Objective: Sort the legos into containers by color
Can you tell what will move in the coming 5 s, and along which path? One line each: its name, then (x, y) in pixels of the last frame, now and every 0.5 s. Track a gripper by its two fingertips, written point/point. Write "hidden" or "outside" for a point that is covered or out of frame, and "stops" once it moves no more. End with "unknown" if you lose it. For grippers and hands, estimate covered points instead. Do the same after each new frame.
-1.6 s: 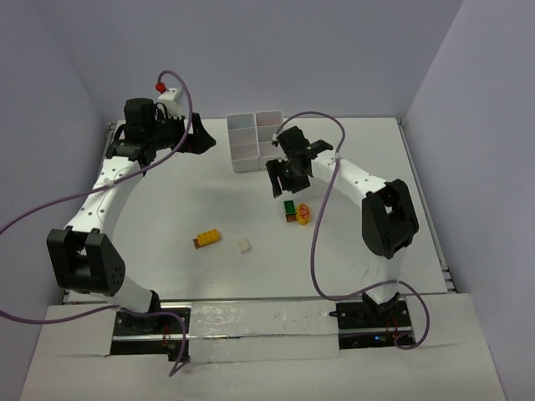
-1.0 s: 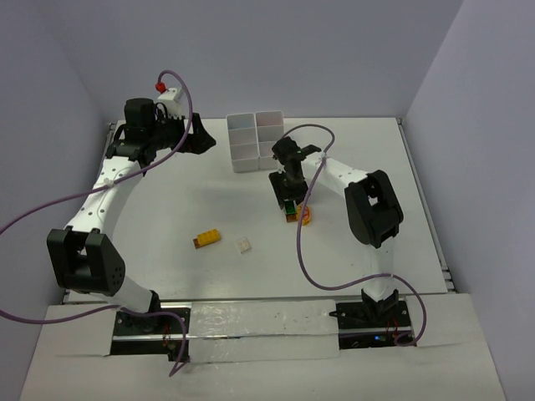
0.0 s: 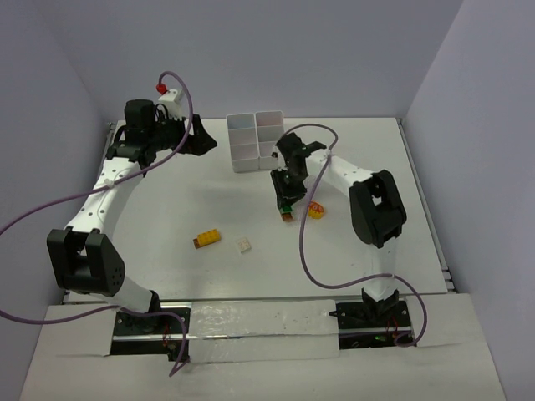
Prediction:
green lego brick: (286, 208) (270, 182) (258, 170) (254, 173) (253, 174) (261, 159) (271, 140) hidden hidden hidden hidden
brown lego plate: (286, 213) (266, 185) (253, 172) (249, 175) (249, 177) (242, 176) (225, 165) (216, 155) stops
robot's left gripper: (195, 138)/(216, 143) (225, 170)/(232, 177) (243, 169)/(243, 177) (246, 168)/(247, 174) (249, 171)/(249, 174) (244, 171)/(244, 173) (222, 159)/(224, 160) (212, 150)/(216, 151) stops
robot's right gripper: (279, 206)/(288, 205) (259, 160)/(263, 159) (251, 165)/(254, 165) (249, 168)/(250, 168) (247, 170)/(249, 170) (253, 167)/(254, 166) (264, 124)/(271, 121) (274, 141)/(283, 137) (273, 134)/(282, 130) (271, 130)/(280, 127) (266, 132)/(284, 125)

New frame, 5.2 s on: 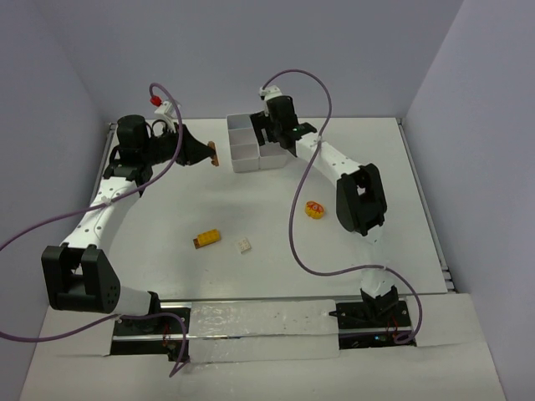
brown lego plate: (213, 154) (219, 129) (237, 134) (242, 129) hidden hidden hidden hidden hidden hidden hidden
robot's left gripper: (210, 149)/(214, 150) (216, 125)/(222, 128) (234, 130)/(240, 134) (239, 124)/(244, 128) (238, 121)/(247, 127) (238, 119)/(250, 127) (221, 134)/(235, 147) (203, 207)/(217, 224) (205, 219)/(217, 234) (205, 225)/(216, 239) (208, 230)/(216, 241)
robot's right gripper: (260, 135)/(284, 126) (277, 123)/(304, 115) (302, 141)/(329, 137) (301, 147)/(327, 144) (300, 148)/(326, 145) (298, 150)/(323, 146) (300, 159)/(325, 153) (307, 178)/(332, 170) (307, 181)/(331, 171) (314, 186)/(339, 176) (315, 185)/(340, 175)

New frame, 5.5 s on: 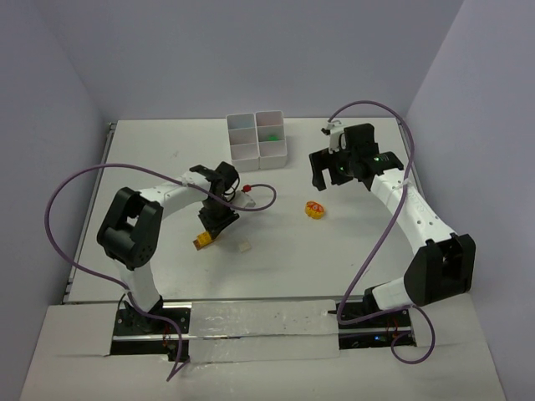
long yellow lego brick: (207, 237) (230, 203) (235, 159) (237, 158) (237, 157) (237, 155) (237, 155) (229, 151) (229, 129) (237, 132) (242, 126)
brown lego plate: (204, 241) (230, 208) (241, 165) (243, 164) (243, 163) (243, 162) (243, 162) (256, 156) (274, 146) (290, 142) (296, 144)
robot's left gripper: (210, 232)/(214, 238) (232, 192)/(236, 197) (233, 152)/(234, 155) (236, 151)/(235, 153) (237, 150)/(235, 152) (236, 149)/(235, 151) (236, 149)/(235, 151) (230, 146)/(229, 148) (225, 132)/(227, 134) (232, 129)/(239, 131) (235, 117)/(242, 121)
robot's right gripper: (314, 182)/(339, 173) (295, 179)/(315, 170) (272, 174)/(281, 163) (252, 171)/(256, 161) (244, 175)/(246, 166) (243, 173)/(243, 165) (241, 170)/(241, 165) (249, 165)/(250, 161) (266, 155)/(269, 150) (287, 149)/(294, 145) (294, 151)/(301, 147)

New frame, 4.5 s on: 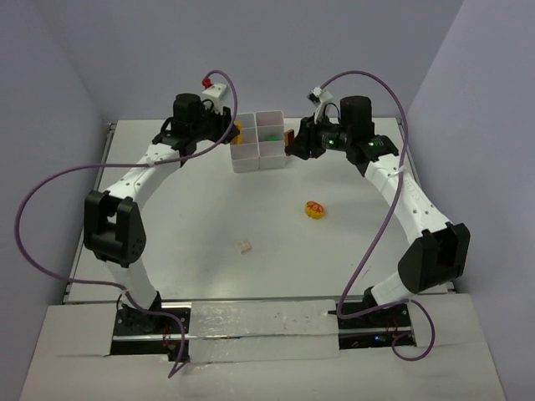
long yellow lego brick: (237, 133) (242, 127) (245, 125) (246, 126) (247, 127) (248, 127) (249, 128) (249, 129) (248, 133) (248, 145) (246, 150)
brown lego plate: (289, 142) (296, 144) (298, 145) stops
robot's left gripper: (232, 128)/(239, 131) (235, 117)/(242, 121) (240, 125)/(246, 128) (241, 124)/(248, 127) (241, 122)/(248, 126) (243, 123)/(250, 126) (243, 123)/(250, 127) (245, 124)/(251, 128) (243, 127)/(250, 131) (243, 142)/(249, 147) (242, 145)/(248, 150)
robot's right gripper: (286, 149)/(293, 145) (294, 151)/(301, 147) (296, 151)/(303, 147) stops

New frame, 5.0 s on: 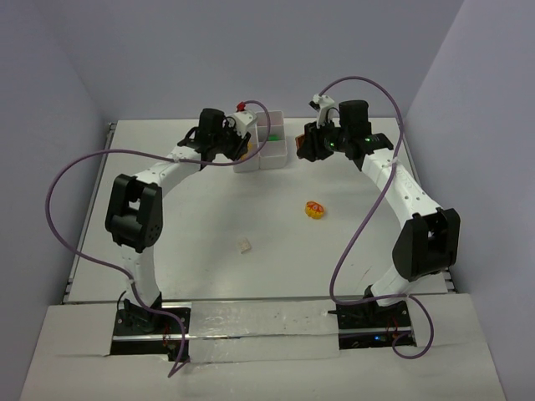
brown lego plate: (300, 145) (300, 145) (300, 145) (297, 147) (295, 147) (280, 151) (274, 152) hidden (242, 130) (237, 130) hidden
robot's left gripper: (242, 145)/(248, 151) (240, 142)/(247, 148) (240, 140)/(248, 148) (246, 131)/(258, 144) (250, 126)/(260, 134) (265, 135)/(275, 139) (270, 144)/(277, 146) (274, 145)/(274, 145) (241, 126)/(241, 126) (236, 127)/(236, 127) (237, 130)/(250, 137)
robot's right gripper: (298, 153)/(305, 149) (298, 153)/(305, 149) (298, 152)/(305, 148) (295, 154)/(302, 150) (290, 154)/(297, 150) (278, 159)/(285, 154) (273, 161)/(280, 155) (270, 162)/(286, 150) (287, 168)/(308, 155) (298, 178)/(319, 166) (302, 178)/(323, 166)

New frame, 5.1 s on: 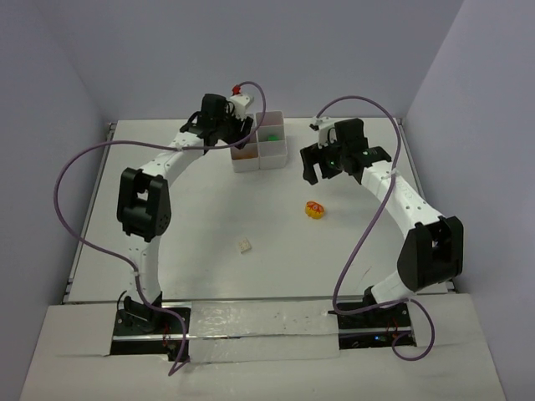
rounded yellow lego with orange pattern: (314, 210) (314, 210) (315, 211) (316, 210) (310, 206) hidden hidden (243, 153) stops
robot's left gripper: (237, 131)/(250, 140) (251, 126)/(263, 136) (243, 132)/(258, 142) (240, 132)/(256, 142) (223, 129)/(242, 135) (196, 137)/(217, 138) (189, 138)/(210, 139) (189, 138)/(210, 138) (189, 138)/(210, 138) (192, 143)/(211, 148) (240, 206)/(243, 230)
robot's right gripper: (304, 176)/(325, 166) (315, 193)/(335, 181) (309, 215)/(324, 200) (309, 213)/(317, 204) (295, 197)/(303, 189) (246, 135)/(257, 127) (237, 142)/(248, 134) (236, 149)/(246, 141) (233, 151)/(246, 140) (235, 155)/(254, 139) (312, 141)/(338, 131)

